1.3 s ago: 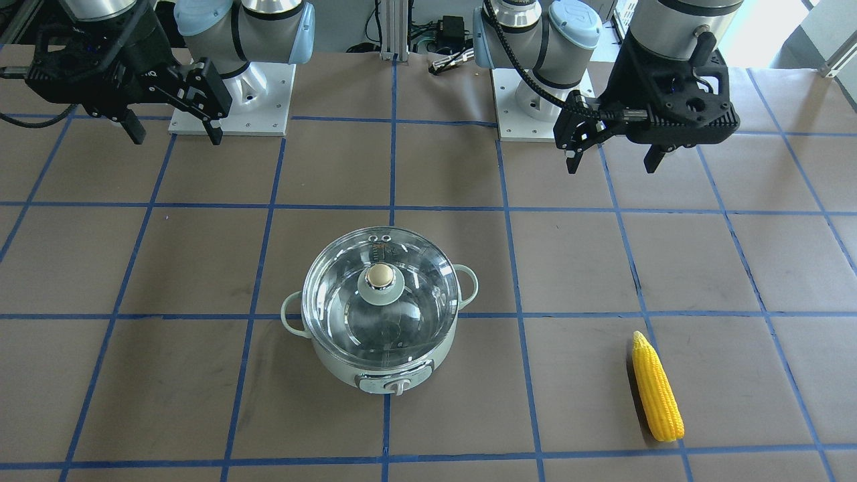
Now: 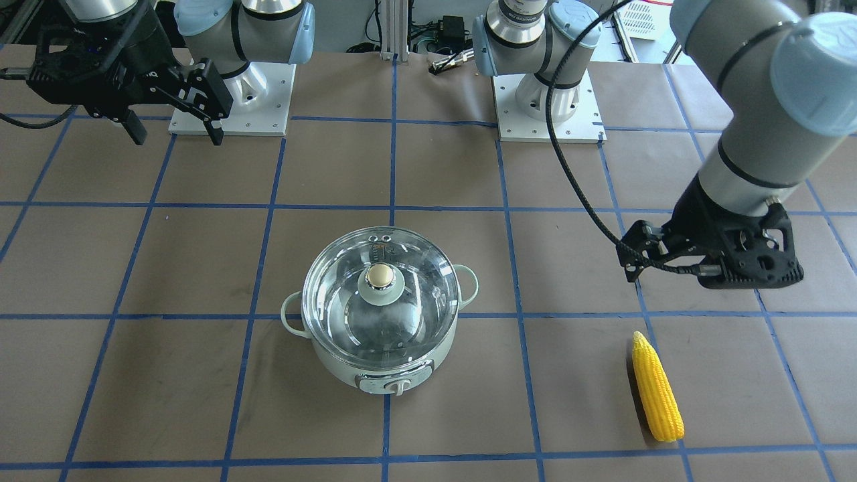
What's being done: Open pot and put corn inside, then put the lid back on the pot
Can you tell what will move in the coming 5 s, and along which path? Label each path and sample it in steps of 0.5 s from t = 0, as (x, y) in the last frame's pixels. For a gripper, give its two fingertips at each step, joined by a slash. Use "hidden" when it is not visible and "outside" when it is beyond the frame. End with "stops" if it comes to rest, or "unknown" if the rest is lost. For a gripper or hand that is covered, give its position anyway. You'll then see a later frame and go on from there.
yellow corn cob: (656, 387) (656, 387) (656, 387) (656, 387) (656, 387) (655, 385) (646, 374) (637, 362) (618, 351) (565, 339) (531, 327)
robot's left gripper: (695, 275)/(630, 277) (713, 358)/(653, 359) (704, 380)/(651, 381) (680, 387)/(632, 387) (673, 389)/(626, 389) (679, 403)/(636, 403) (676, 395)/(652, 396) (679, 377)/(658, 379) (626, 368)/(607, 370) (565, 355)/(545, 358) (547, 346)/(526, 348)
robot's right gripper: (218, 144)/(146, 141) (219, 144)/(147, 141) (219, 144)/(147, 141) (219, 144)/(147, 141) (219, 144)/(147, 141) (229, 169)/(160, 167) (332, 267)/(269, 264) (396, 301)/(338, 296) (407, 292)/(351, 288) (401, 288)/(356, 285) (393, 289)/(362, 286)

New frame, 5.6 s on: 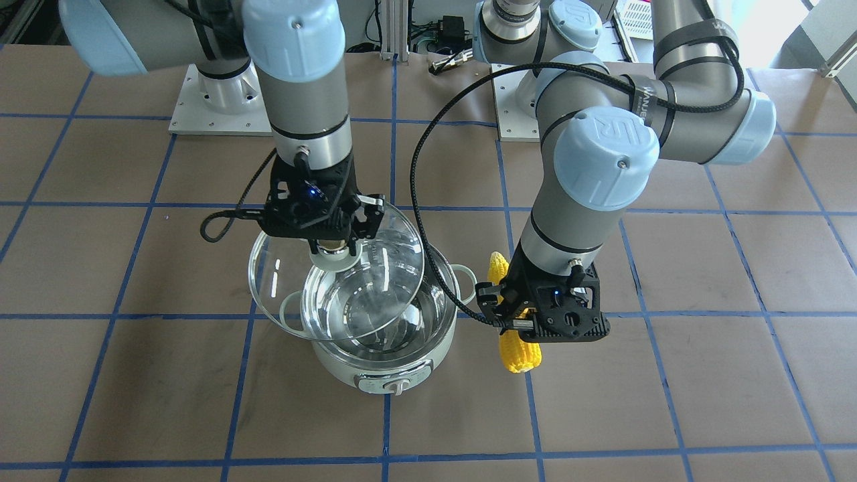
glass pot lid with knob: (336, 269) (278, 232) (220, 194) (197, 178) (199, 178) (254, 227) (317, 276) (374, 292) (379, 295) stops
yellow corn cob: (512, 313) (459, 308) (407, 302) (378, 306) (367, 317) stops
robot's left gripper: (524, 330)/(503, 330) (445, 292)/(424, 291) (398, 286)/(378, 284) (388, 306)/(369, 304) (407, 301)/(356, 296) (473, 287)/(412, 286) (593, 262)/(527, 267) (605, 238)/(538, 244) (605, 233)/(539, 237) (606, 233)/(541, 234) (606, 227)/(541, 228)
robot's right gripper: (351, 254)/(317, 252) (230, 181)/(191, 179) (209, 161)/(170, 159) (211, 159)/(172, 158) (213, 160)/(174, 158) (224, 179)/(186, 177) (339, 268)/(305, 266) (389, 282)/(357, 280) (394, 287)/(362, 285) (393, 290)/(362, 288) (391, 295)/(360, 294)

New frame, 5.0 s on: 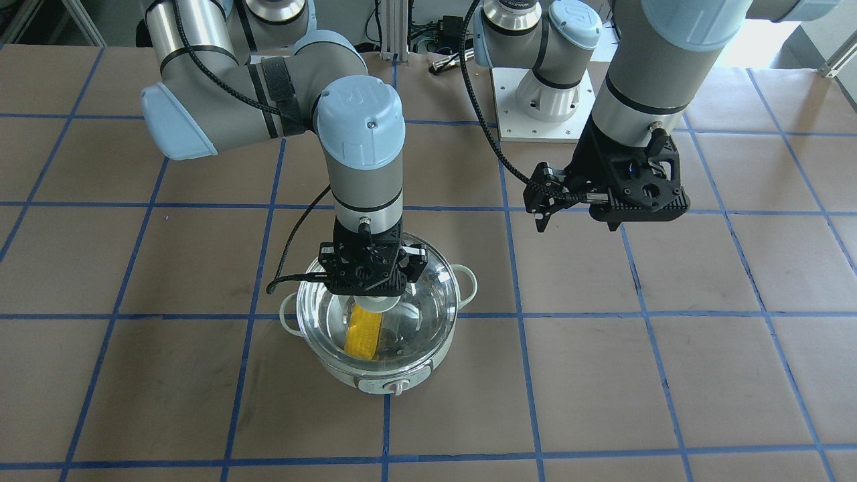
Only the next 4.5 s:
robot's right gripper: (391, 295)/(360, 293) (390, 294)/(358, 293) (391, 292)/(360, 290) (392, 290)/(361, 289) (392, 288)/(361, 287) (392, 286)/(361, 285) (392, 285)/(361, 284) (392, 286)/(361, 285) (402, 281)/(345, 279) (330, 236)/(262, 234)

